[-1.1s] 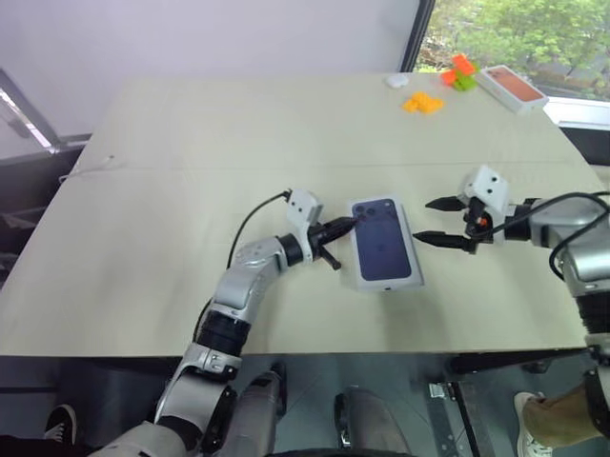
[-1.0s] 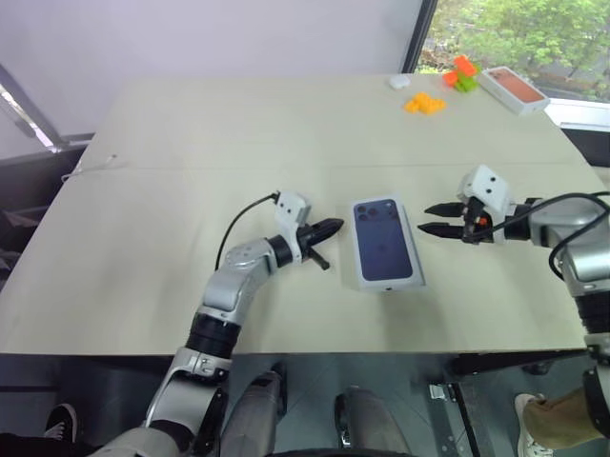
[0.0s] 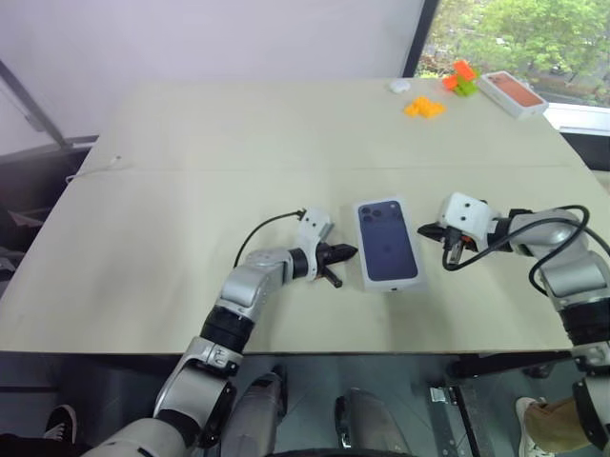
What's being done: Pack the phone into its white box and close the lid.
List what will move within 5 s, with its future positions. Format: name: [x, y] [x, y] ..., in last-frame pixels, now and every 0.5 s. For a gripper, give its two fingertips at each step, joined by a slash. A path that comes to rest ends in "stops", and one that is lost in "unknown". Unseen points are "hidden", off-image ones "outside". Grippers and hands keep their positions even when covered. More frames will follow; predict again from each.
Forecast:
white box with blue phone picture: [390, 245] [393, 244] [395, 244] [402, 247] [402, 249] [399, 248] stops
left gripper: [356, 248]/[357, 250] [356, 241]/[357, 243] [351, 232]/[352, 235] [343, 227]/[344, 229] [335, 228]/[336, 231] [302, 217]/[304, 220] [247, 216]/[249, 218] [207, 232]/[210, 235] [198, 228]/[200, 231] [188, 222]/[201, 233] [178, 222]/[207, 243]
right gripper: [418, 228]/[417, 231] [413, 215]/[412, 218] [403, 197]/[402, 200] [392, 196]/[391, 198] [399, 222]/[398, 225] [400, 226]/[399, 229] [399, 209]/[396, 217] [419, 194]/[408, 230] [418, 196]/[406, 236] stops

